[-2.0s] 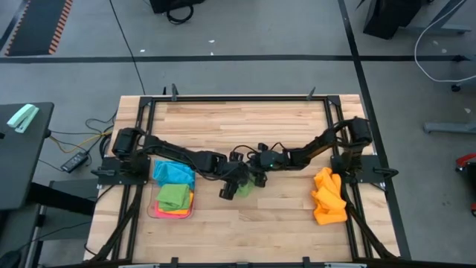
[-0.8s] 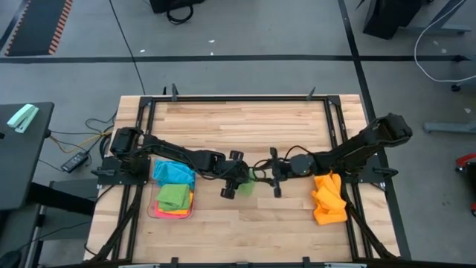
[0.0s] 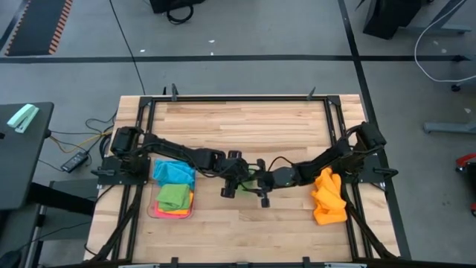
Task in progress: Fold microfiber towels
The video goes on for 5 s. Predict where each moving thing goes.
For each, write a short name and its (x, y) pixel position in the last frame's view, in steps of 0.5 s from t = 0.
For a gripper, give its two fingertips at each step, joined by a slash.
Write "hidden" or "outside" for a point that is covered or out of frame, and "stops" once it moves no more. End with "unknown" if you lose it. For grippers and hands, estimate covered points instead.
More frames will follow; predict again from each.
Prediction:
robot's left gripper: (243, 174)/(241, 184) (241, 169)/(238, 183) (240, 181)/(237, 192) (240, 178)/(238, 186) (241, 179)/(239, 187) (243, 180)/(241, 188) (247, 187)/(243, 196) (248, 175)/(241, 186) (249, 171)/(242, 180) (249, 167)/(243, 176) (247, 172)/(244, 177)
robot's right gripper: (243, 190)/(242, 182) (245, 184)/(245, 177) (245, 181)/(245, 173) (245, 188)/(245, 180) (246, 183)/(246, 175) (254, 180)/(255, 173) stops

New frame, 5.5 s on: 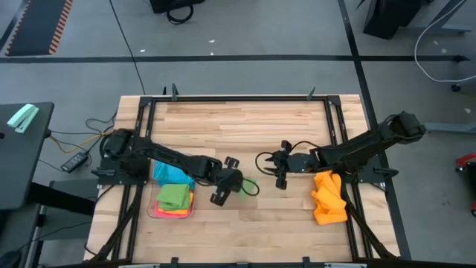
green microfiber towel: (245, 185) (213, 188) (191, 182) (186, 168) (180, 169) (177, 166) (176, 166) (175, 168) (173, 170) (170, 172) (169, 172)
robot's left gripper: (235, 184)/(235, 186) (205, 188)/(205, 190) (179, 172)/(180, 173) (174, 159)/(175, 160) (172, 170)/(172, 171) (168, 162)/(168, 163) (167, 172)/(167, 175) (165, 169)/(166, 181) (164, 172)/(165, 182) (159, 178)/(159, 186) (156, 175)/(157, 190)

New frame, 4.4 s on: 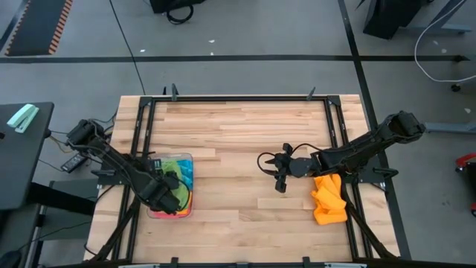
robot's left gripper: (158, 178)/(159, 186) (158, 175)/(159, 189) (153, 177)/(154, 193) (149, 180)/(152, 194) (163, 172)/(166, 182) (166, 179)/(166, 180) (166, 182)/(166, 183) (175, 166)/(176, 169) (216, 158)/(216, 161) (221, 165)/(221, 167) (223, 162)/(223, 164)
robot's right gripper: (264, 170)/(265, 162) (264, 170)/(265, 162) (264, 170)/(265, 162) (264, 171)/(265, 163) (263, 171)/(265, 163) (263, 171)/(265, 163) (263, 171)/(265, 163) (264, 178)/(265, 170) (265, 178)/(266, 170) (292, 188)/(294, 180) (317, 190)/(323, 180)

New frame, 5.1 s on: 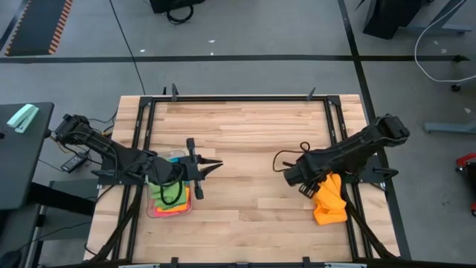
orange microfiber towel: (329, 198) (328, 197) (288, 174) (280, 151) (286, 153) (278, 174) stops
robot's right gripper: (317, 187)/(324, 177) (315, 181)/(318, 175) (286, 174)/(286, 173) (283, 139)/(283, 138) (291, 141)/(292, 140) (292, 157)/(297, 145) (285, 187)/(289, 176) (277, 196)/(282, 186) (276, 197)/(279, 188) (279, 195)/(283, 186) (282, 194)/(282, 193)

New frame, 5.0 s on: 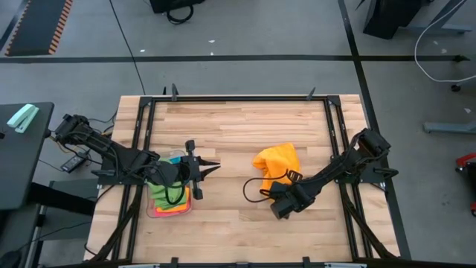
orange microfiber towel: (277, 171) (276, 173) (273, 173) (259, 151) (262, 127) (262, 124) (260, 126) (259, 127) (259, 128) (258, 131) (257, 139)
robot's left gripper: (220, 164)/(221, 166) (220, 164)/(221, 166) (220, 166)/(221, 168) (225, 166)/(225, 169) (235, 152)/(236, 156) (236, 129)/(240, 141) (245, 130)/(246, 141) (250, 142)/(249, 151) (253, 145)/(253, 150) (251, 148)/(251, 151) (245, 157)/(245, 157)
robot's right gripper: (282, 194)/(282, 193) (281, 192)/(281, 192) (280, 172)/(280, 172) (276, 131)/(277, 131) (274, 101)/(274, 101) (271, 99)/(271, 99) (270, 101)/(270, 101) (270, 101)/(270, 101) (268, 103)/(268, 103) (268, 103)/(268, 103) (275, 122)/(275, 122)

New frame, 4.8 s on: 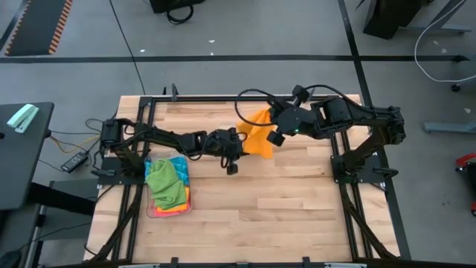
orange microfiber towel: (257, 134) (258, 146) (258, 146) (255, 134) (252, 164) (254, 176) (252, 179) (252, 180) stops
robot's left gripper: (250, 154)/(250, 154) (239, 160)/(239, 160) (228, 136)/(228, 137) (227, 138)/(227, 139) (228, 189)/(228, 191) (226, 205)/(225, 206) (225, 210)/(224, 210) (227, 216)/(225, 223) (228, 194)/(226, 201) (226, 196)/(226, 201) (225, 198)/(224, 202)
robot's right gripper: (271, 109)/(271, 109) (279, 141)/(279, 141) (283, 132)/(283, 132) (282, 129)/(282, 129) (280, 182)/(280, 182) (297, 202)/(297, 194) (271, 200)/(270, 192) (269, 205)/(268, 196) (280, 204)/(280, 195) (286, 200)/(286, 193) (287, 199)/(287, 197)

